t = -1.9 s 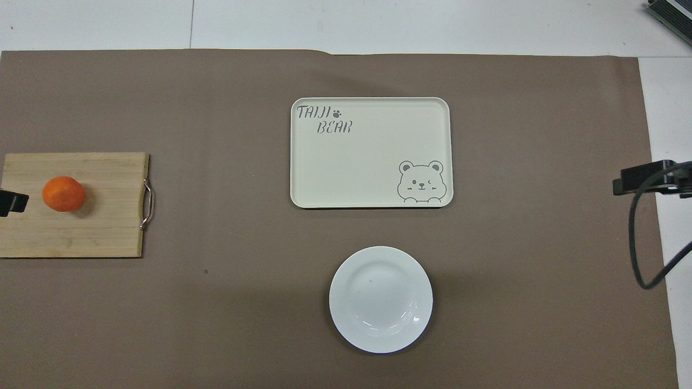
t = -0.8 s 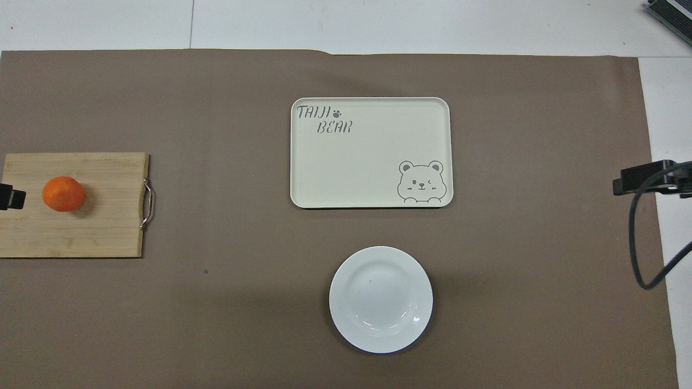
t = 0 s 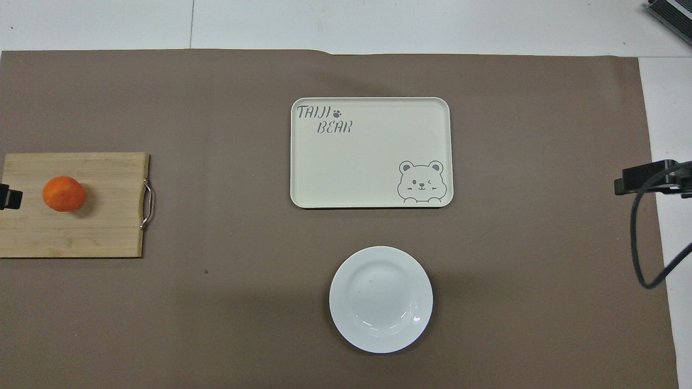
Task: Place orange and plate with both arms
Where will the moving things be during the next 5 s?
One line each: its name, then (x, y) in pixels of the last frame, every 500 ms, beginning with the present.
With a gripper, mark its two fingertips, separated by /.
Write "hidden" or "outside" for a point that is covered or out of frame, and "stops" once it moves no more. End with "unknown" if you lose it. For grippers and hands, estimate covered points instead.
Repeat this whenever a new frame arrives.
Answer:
orange: (64, 193) (64, 193) (64, 193) (64, 193) (64, 193) (64, 193) (64, 193) (64, 193) (64, 193) (68, 187) (96, 174)
left gripper: (23, 192)/(19, 207) (23, 193)/(19, 208) (22, 193)/(18, 209) (19, 188)/(16, 204) (15, 179)/(13, 194) (15, 172)/(13, 184) (60, 192)/(60, 201) (79, 188)/(79, 197) (87, 186)/(87, 194) (89, 181)/(88, 190) (120, 172)/(118, 182)

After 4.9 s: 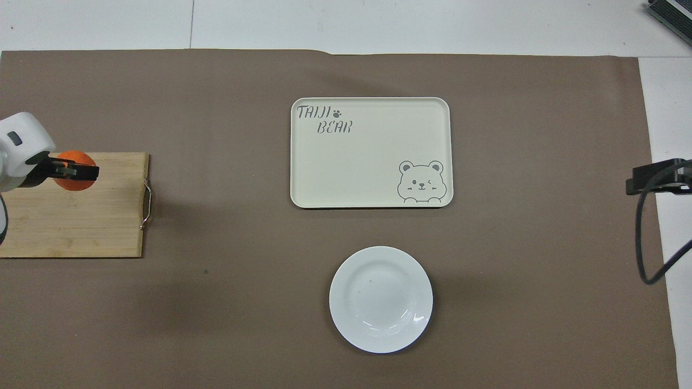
orange: (75, 171) (175, 186) hidden hidden (385, 286) (387, 285) (384, 279) stops
left gripper: (98, 169)/(96, 178) (214, 192)/(211, 202) (303, 230)/(299, 240) (370, 265)/(365, 275) (395, 288)/(390, 297) (395, 287)/(390, 297) (383, 282)/(378, 292) (219, 219)/(212, 233) (102, 174)/(93, 190) outside outside
right gripper: (626, 180)/(627, 194) (626, 180)/(627, 194) (626, 180)/(627, 194) (626, 180)/(627, 194) (626, 180)/(627, 194) (626, 180)/(627, 194) (626, 180)/(627, 194) (586, 199)/(587, 211) (537, 221)/(538, 231) (487, 247)/(489, 257) (460, 263)/(461, 271)

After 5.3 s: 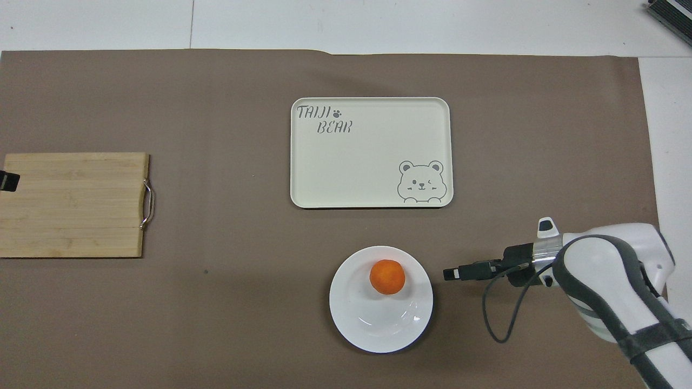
orange: (387, 277) (387, 277) (387, 277) (385, 276) (379, 270) (368, 260) (354, 259) (388, 244) (371, 185) (410, 114) (382, 130)
white round plate: (381, 299) (381, 299) (381, 299) (380, 299) (378, 293) (377, 284) (376, 268) (388, 225) (395, 182) (397, 135) (383, 138)
left gripper: (19, 176)/(16, 190) (31, 187)/(27, 201) (30, 193)/(26, 207) stops
right gripper: (444, 271)/(446, 279) (419, 286)/(421, 292) (414, 294)/(417, 300) (417, 293)/(418, 300) (417, 287)/(418, 294) (416, 275)/(417, 282) (417, 258)/(418, 266) (432, 220)/(433, 228) (439, 181)/(439, 189) (437, 139)/(437, 147) (423, 142)/(423, 149)

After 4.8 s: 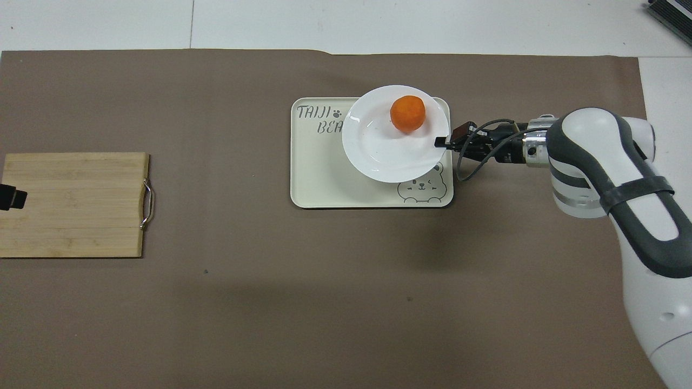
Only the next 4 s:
orange: (408, 113) (353, 148) (346, 145) (357, 165) (358, 171) stops
white round plate: (396, 134) (370, 142) (366, 151) (370, 155) stops
right gripper: (436, 138)/(436, 146) (408, 146)/(408, 152) (404, 154)/(404, 160) (417, 151)/(418, 159) (448, 139)/(449, 150) (481, 136)/(482, 150) (558, 149)/(558, 162) (596, 158)/(596, 170) (643, 187)/(643, 201)

